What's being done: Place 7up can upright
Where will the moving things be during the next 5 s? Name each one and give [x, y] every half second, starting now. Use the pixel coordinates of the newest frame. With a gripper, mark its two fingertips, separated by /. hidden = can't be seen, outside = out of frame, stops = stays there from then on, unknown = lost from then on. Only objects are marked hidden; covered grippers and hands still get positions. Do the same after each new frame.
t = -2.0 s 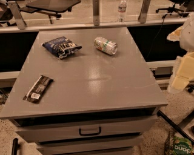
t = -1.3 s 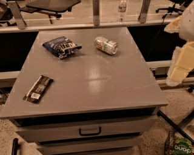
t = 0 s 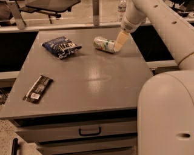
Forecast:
robot gripper with yellow fingers: [116, 50]/[118, 35] [113, 49]/[115, 35] [110, 51]/[112, 35] [101, 50]/[105, 34] [96, 48]/[101, 32] [95, 50]/[99, 34] [96, 53]/[100, 36] [97, 53]/[102, 37] [96, 54]/[102, 38] [95, 55]/[101, 38] [95, 55]/[101, 39]

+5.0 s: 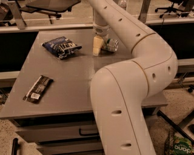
silver and green 7up can: [106, 44] [107, 44] [107, 43] [106, 39] [107, 33] [109, 30] [110, 32] [114, 33] [118, 33] [122, 32] [127, 29]
robot gripper with yellow fingers: [95, 55]/[101, 39] [96, 53]/[100, 40] [98, 49]/[100, 41] [96, 45]/[98, 37] [96, 40]/[98, 31] [97, 38]/[99, 29] [98, 39]/[100, 30] [103, 35]/[105, 27] [108, 31]/[110, 25] [114, 27]/[116, 21] [120, 22]/[123, 17]

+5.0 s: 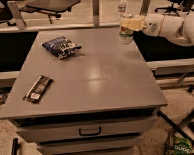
silver and green 7up can: [127, 29] [123, 29] [117, 29] [113, 31] [111, 35] [109, 38] [108, 39] [106, 42] stops
robot gripper with yellow fingers: [120, 22]/[123, 17] [116, 23]/[121, 17] [110, 24]/[116, 18] [106, 27]/[111, 20] [104, 32]/[108, 25] [102, 36]/[106, 28] [101, 38]/[105, 29] [100, 43]/[104, 29] [103, 50]/[109, 24] [107, 49]/[114, 22] [116, 47]/[126, 17]

